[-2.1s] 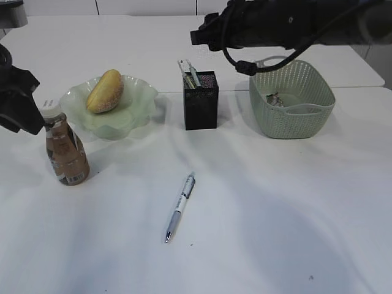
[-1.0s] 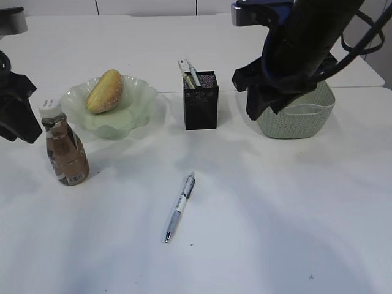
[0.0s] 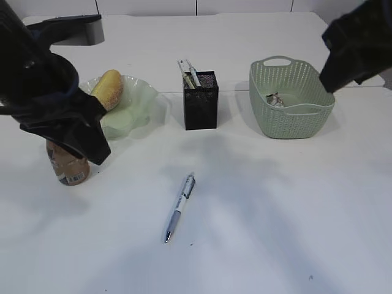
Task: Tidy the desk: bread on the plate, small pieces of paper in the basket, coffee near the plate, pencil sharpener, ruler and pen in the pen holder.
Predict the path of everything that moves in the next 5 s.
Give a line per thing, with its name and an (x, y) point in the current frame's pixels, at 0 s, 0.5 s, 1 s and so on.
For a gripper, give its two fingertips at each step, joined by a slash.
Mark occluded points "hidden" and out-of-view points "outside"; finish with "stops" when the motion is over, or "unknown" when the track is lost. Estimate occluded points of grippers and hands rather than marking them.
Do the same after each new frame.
robot's left gripper: (90, 153)/(105, 157) (116, 162)/(134, 167) (143, 157)/(161, 165) (167, 155)/(185, 163) (185, 170)/(202, 177) (177, 172)/(193, 178) (180, 184)/(196, 190) (181, 188)/(197, 192) (181, 186)/(197, 190) stops
robot's right gripper: (326, 82)/(352, 74) (375, 148)/outside (383, 166)/outside (390, 175)/outside outside outside stops

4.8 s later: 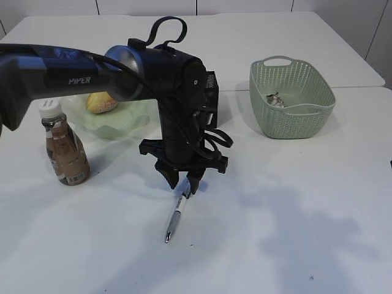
white pen with grey grip: (181, 206) (181, 206) (181, 206) (180, 206) (179, 206) (188, 196) (203, 148) (197, 118) (184, 74) (180, 52) (177, 29)
robot's left gripper: (180, 184)/(196, 188) (179, 190)/(195, 194) (180, 192)/(196, 195) (185, 196)/(194, 198) (188, 197)/(192, 198) (196, 182)/(200, 183) (211, 137)/(215, 137) (199, 103)/(204, 103) (192, 55)/(197, 56) (198, 23)/(202, 24) (192, 24)/(197, 25)

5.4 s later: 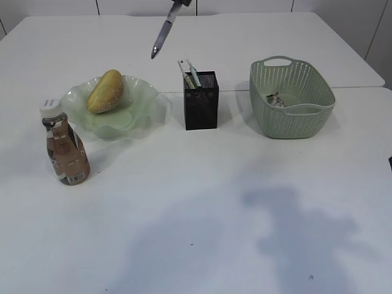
white pen with grey grip: (175, 11) (147, 13) (154, 21) (161, 17) (169, 12) (180, 20) (183, 26) (185, 32) (188, 34) (185, 41) (188, 51)
robot's left gripper: outside outside (166, 2)/(171, 4) outside outside outside (182, 5)/(186, 6) (183, 11)/(187, 11) (190, 13)/(194, 13) (184, 30)/(188, 30) (187, 48)/(190, 48)

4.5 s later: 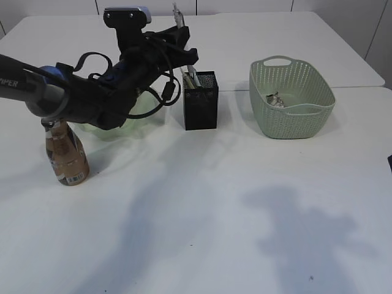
white pen with grey grip: (185, 42) (188, 51) (191, 60) (197, 67) hidden hidden (190, 91) stops
robot's left gripper: (184, 31)/(188, 31) (187, 49)/(190, 49) (189, 54)/(192, 54) (196, 54)/(200, 55) (191, 60)/(208, 62) (184, 47)/(203, 51) (153, 55)/(166, 58) (118, 68)/(132, 72) (95, 66)/(112, 71) outside outside
robot's right gripper: outside outside outside outside (391, 162)/outside (391, 161)/outside outside outside outside outside outside

